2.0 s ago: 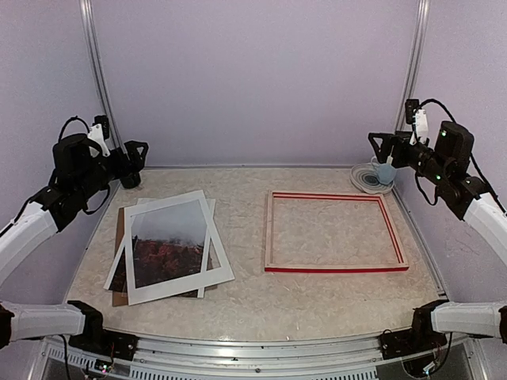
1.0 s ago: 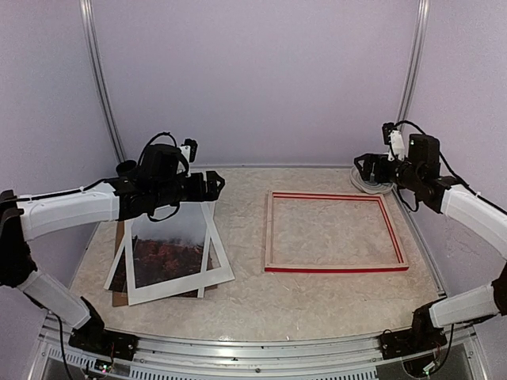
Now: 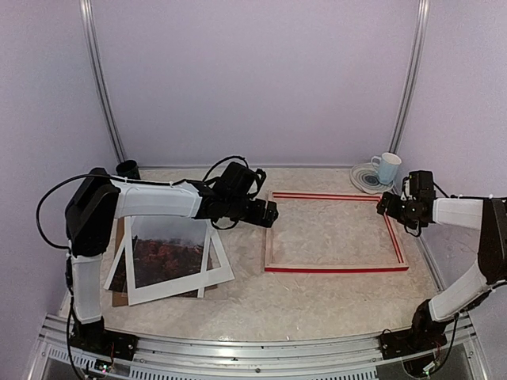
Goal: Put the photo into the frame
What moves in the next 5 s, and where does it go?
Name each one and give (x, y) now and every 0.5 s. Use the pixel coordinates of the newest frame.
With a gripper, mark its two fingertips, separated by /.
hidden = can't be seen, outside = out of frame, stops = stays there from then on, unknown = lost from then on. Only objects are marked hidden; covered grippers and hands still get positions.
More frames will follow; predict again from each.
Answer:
red wooden picture frame: (331, 230) (331, 230) (331, 230) (329, 230) (326, 230) (326, 230) (326, 230) (325, 230) (322, 230) stops
robot's left gripper: (249, 210)/(277, 216) (254, 219)/(280, 222) (256, 225)/(282, 226) (262, 224)/(287, 225) (262, 221)/(287, 221) (257, 214)/(283, 215) (259, 217)/(285, 218) (259, 221)/(285, 223) (260, 216)/(286, 217) (258, 208)/(283, 209) (261, 205)/(284, 206)
robot's right gripper: (378, 205)/(401, 216) (377, 215)/(400, 227) (377, 221)/(399, 233) (373, 221)/(395, 232) (367, 224)/(389, 235) (368, 222)/(391, 234) (376, 217)/(399, 229) (372, 226)/(394, 238) (368, 233)/(390, 245) (358, 242)/(381, 254) (356, 248)/(381, 260)

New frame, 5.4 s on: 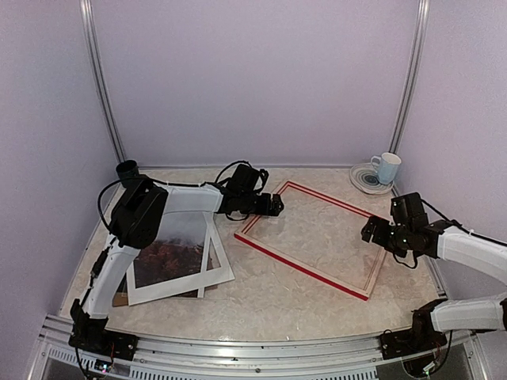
red wooden picture frame: (319, 233) (319, 233) (319, 233) (319, 233) (319, 233) (319, 232) (317, 232) (314, 232) (311, 231) (308, 230) (304, 229)
robot's left gripper: (259, 207)/(283, 208) (253, 198)/(280, 201) (247, 226)/(276, 232) (247, 233)/(276, 238) (251, 247)/(279, 252) (251, 246)/(278, 251) (250, 237)/(277, 239) (251, 228)/(277, 228) (250, 217)/(275, 215) (250, 210)/(274, 208) (251, 205)/(274, 202)
robot's right gripper: (363, 230)/(389, 242) (369, 202)/(394, 211) (360, 198)/(382, 206) (365, 203)/(387, 210) (364, 206)/(385, 213) (362, 205)/(383, 213) (362, 214)/(383, 224) (357, 222)/(378, 231) (348, 229)/(370, 236) (341, 235)/(364, 240) (338, 237)/(360, 243)

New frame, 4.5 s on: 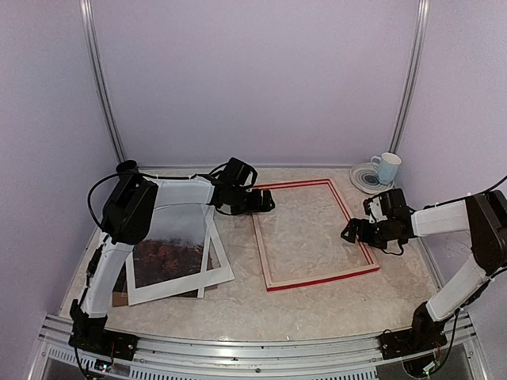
robot's left gripper: (250, 210)/(274, 208) (251, 205)/(274, 202) (251, 202)/(273, 199) (246, 194)/(269, 191) (233, 183)/(258, 180) (204, 201)/(233, 199) (175, 228)/(204, 223) (172, 243)/(200, 238) (171, 251)/(198, 246) (174, 256)/(200, 251) (178, 257)/(204, 251)
robot's right gripper: (341, 235)/(364, 240) (338, 237)/(360, 243) (336, 237)/(359, 243) (344, 224)/(369, 229) (346, 198)/(370, 201) (295, 222)/(318, 222) (236, 263)/(259, 264) (219, 280)/(244, 283) (215, 292)/(241, 299) (207, 287)/(232, 298) (207, 285)/(232, 298)

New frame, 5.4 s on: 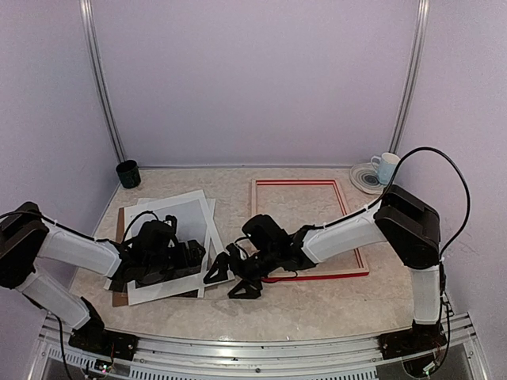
clear plastic sheet: (172, 245) (172, 245) (172, 245) (172, 244) (173, 243) (183, 237) (204, 229) (229, 226) (247, 227) stops
robot's left gripper: (179, 257)/(205, 251) (183, 256)/(208, 251) (185, 256)/(210, 251) (185, 258)/(210, 253) (181, 251)/(206, 245) (178, 247)/(203, 241) (185, 238)/(211, 233) (196, 234)/(223, 229) (206, 230)/(233, 225) (213, 234)/(238, 229) (213, 230)/(239, 225)
robot's right gripper: (205, 282)/(229, 297) (207, 276)/(227, 293) (210, 276)/(223, 290) (214, 282)/(220, 287) (217, 283)/(217, 283) (220, 270)/(220, 270) (251, 260)/(251, 261) (281, 253)/(281, 253) (295, 259)/(296, 260) (297, 258)/(310, 265) (310, 209)/(332, 213)

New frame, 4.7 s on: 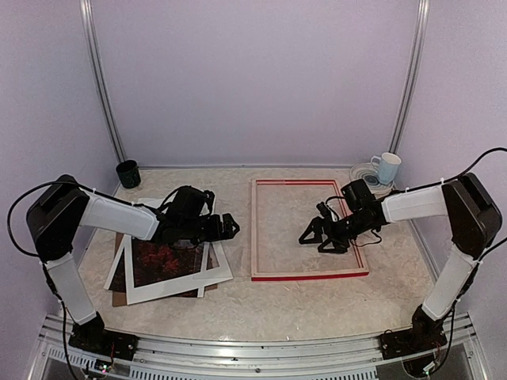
robot's left gripper: (213, 234)/(238, 229) (212, 225)/(237, 220) (206, 217)/(231, 211) (206, 220)/(231, 216) (208, 225)/(233, 222) (210, 229)/(235, 226) stops
robot's right gripper: (301, 241)/(319, 249) (326, 173)/(352, 175) (317, 170)/(341, 174) (296, 205)/(314, 212) (289, 216)/(304, 227) (284, 213)/(295, 227) (277, 214)/(285, 229) (275, 217)/(280, 228) (275, 219)/(278, 228) (273, 226)/(275, 231) (276, 230)/(277, 231)

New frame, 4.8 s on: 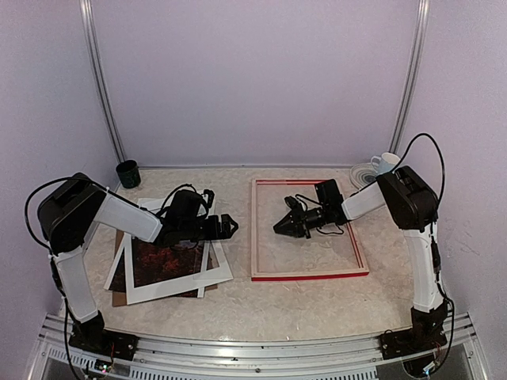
clear plastic sheet: (247, 226) (253, 226) (264, 226) (276, 227) (284, 227) (287, 227) (289, 226) (293, 226) (297, 226) (301, 226) (302, 226)
robot's right gripper: (275, 229)/(276, 231) (279, 227)/(279, 228) (292, 226)/(293, 227) (304, 228)/(304, 229) (311, 227)/(311, 228) (314, 226)/(315, 227) (316, 227)/(317, 228) (319, 225)/(320, 226) (322, 224)/(324, 225) (327, 226)/(329, 227) (328, 226)/(330, 227)

